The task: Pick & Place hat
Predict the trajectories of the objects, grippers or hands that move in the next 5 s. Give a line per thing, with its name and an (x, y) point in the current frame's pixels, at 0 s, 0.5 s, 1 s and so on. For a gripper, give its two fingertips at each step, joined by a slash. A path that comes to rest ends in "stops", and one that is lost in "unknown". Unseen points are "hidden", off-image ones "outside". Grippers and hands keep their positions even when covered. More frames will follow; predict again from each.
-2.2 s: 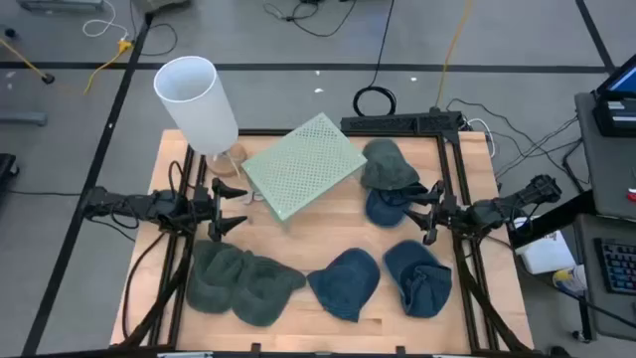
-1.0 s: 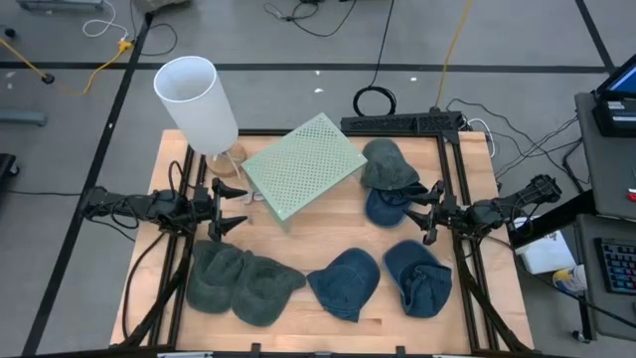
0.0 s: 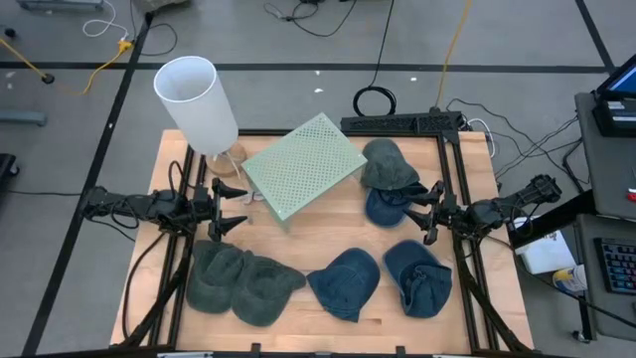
robot's right gripper: (400, 213)/(402, 202) (404, 201)/(409, 188) (407, 201)/(414, 189) (407, 228)/(418, 219) (417, 228)/(428, 221) (415, 238)/(427, 232) (411, 259)/(424, 251) (403, 272)/(415, 264) (395, 278)/(406, 269) stops

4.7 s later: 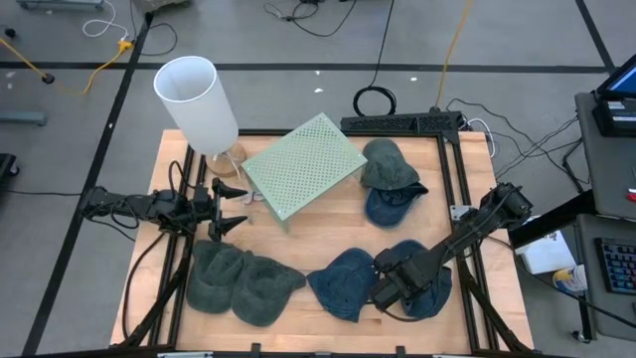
blue baseball cap: (418, 278) (418, 278) (418, 277) (414, 277) (405, 261) (372, 237) (358, 220) (344, 204) (338, 180) (337, 158) (345, 142)
robot's left gripper: (248, 194)/(247, 219) (248, 194)/(247, 219) (248, 194)/(247, 219) (248, 194)/(247, 219) (248, 194)/(247, 219) (248, 194)/(247, 219) (248, 194)/(247, 219) (248, 194)/(247, 219) (246, 189)/(244, 214) (258, 174)/(259, 200) (278, 166)/(273, 192)
robot's right gripper: (389, 285)/(400, 277) (392, 282)/(403, 275) (399, 279)/(401, 278) (401, 274)/(402, 273) (398, 258)/(398, 258) (373, 236)/(373, 236) (352, 218)/(352, 218) (359, 207)/(359, 207) (356, 188)/(356, 188) (357, 161)/(357, 161) (370, 153)/(370, 153)

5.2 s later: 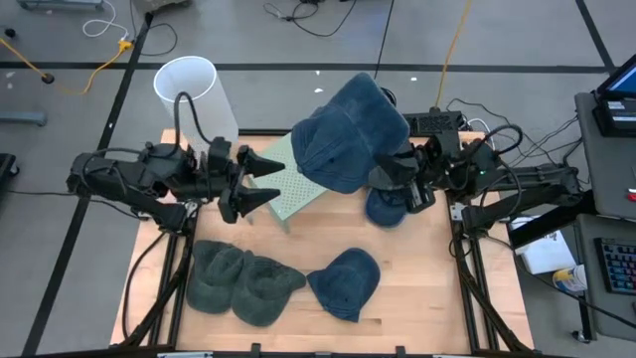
blue baseball cap: (349, 135) (349, 144) (350, 144) (346, 153) (342, 162) (315, 187) (299, 190) (293, 175) (302, 165) (320, 150) (328, 143)
robot's left gripper: (288, 166)/(283, 192) (311, 168)/(304, 191) (312, 170)/(305, 185) (309, 176)/(306, 179) (303, 172)/(302, 172) (284, 164)/(282, 165) (291, 146)/(291, 146) (288, 148)/(288, 148) (305, 144)/(305, 144) (324, 130)/(325, 131) (332, 127)/(333, 128)
robot's right gripper: (376, 154)/(376, 153) (378, 162)/(377, 162) (378, 163)/(378, 163) (378, 163)/(378, 163) (371, 173)/(368, 165) (370, 206)/(366, 192) (385, 226)/(380, 215) (389, 232)/(383, 220) stops

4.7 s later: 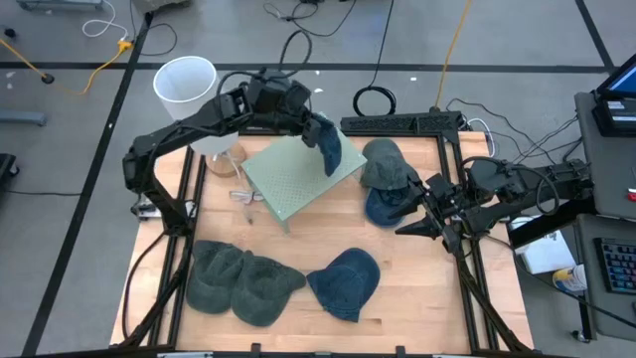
robot's left gripper: (331, 123)/(332, 123) (327, 131)/(327, 132) (315, 140)/(315, 140) (309, 141)/(310, 142) (306, 148)/(307, 149) (303, 148)/(308, 154) (294, 143)/(310, 154) (291, 156)/(308, 167) (300, 203)/(311, 217) (301, 232)/(309, 251) (299, 243)/(305, 262)
robot's right gripper: (395, 231)/(388, 218) (391, 224)/(386, 211) (389, 222)/(384, 210) (389, 223)/(384, 210) (389, 223)/(384, 210) (389, 223)/(384, 210) (389, 223)/(384, 211) (389, 223)/(384, 210) (388, 226)/(384, 213) (405, 241)/(399, 222) (413, 226)/(406, 207)

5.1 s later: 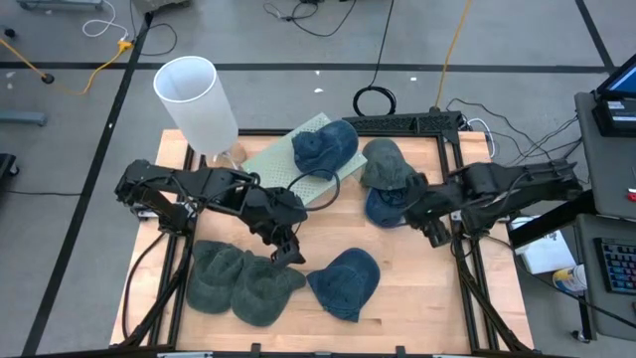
blue baseball cap: (394, 202) (394, 202) (394, 202) (395, 201) (396, 209) (397, 228) (399, 236) (403, 200) (407, 164) (410, 136) (407, 138)
dark green baseball cap: (388, 166) (388, 166) (388, 166) (389, 166) (392, 173) (397, 191) (400, 205) stops
robot's left gripper: (299, 243)/(305, 262) (299, 243)/(304, 262) (299, 242)/(304, 262) (299, 242)/(304, 261) (298, 247)/(302, 265) (298, 246)/(302, 265) (298, 246)/(303, 263) (319, 218)/(326, 235) (323, 176)/(332, 191) (335, 148)/(335, 163) (352, 154)/(349, 169)
robot's right gripper: (412, 228)/(405, 209) (410, 227)/(401, 212) (405, 224)/(396, 211) (403, 219)/(398, 212) (404, 218)/(404, 218) (400, 245)/(400, 245) (399, 226)/(399, 226) (406, 182)/(406, 181) (426, 159)/(426, 158) (452, 155)/(452, 154) (448, 157)/(448, 156)

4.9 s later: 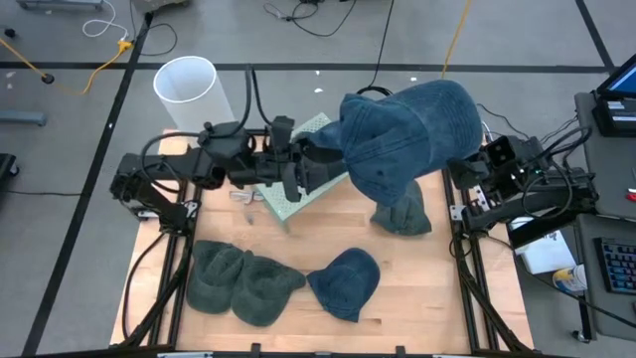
blue baseball cap: (407, 138) (403, 139) (400, 141) (379, 163) (341, 157) (311, 139) (323, 118) (333, 115) (334, 133) (329, 145) (322, 150)
robot's left gripper: (350, 152)/(349, 167) (353, 158)/(345, 170) (351, 163)/(349, 166) (341, 151)/(339, 153) (309, 121)/(309, 122) (304, 103)/(304, 103) (316, 77)/(317, 76) (331, 80)/(333, 80) (330, 110)/(333, 110) (313, 133)/(316, 133) (300, 143)/(304, 143)
robot's right gripper: (449, 157)/(449, 156) (447, 157)/(446, 156) (442, 158)/(442, 158) (424, 178)/(419, 166) (436, 200)/(426, 185) (451, 197)/(439, 182) (457, 193)/(446, 177) (455, 194)/(445, 178) (449, 197)/(439, 182) (449, 197)/(439, 182) (433, 204)/(424, 190)

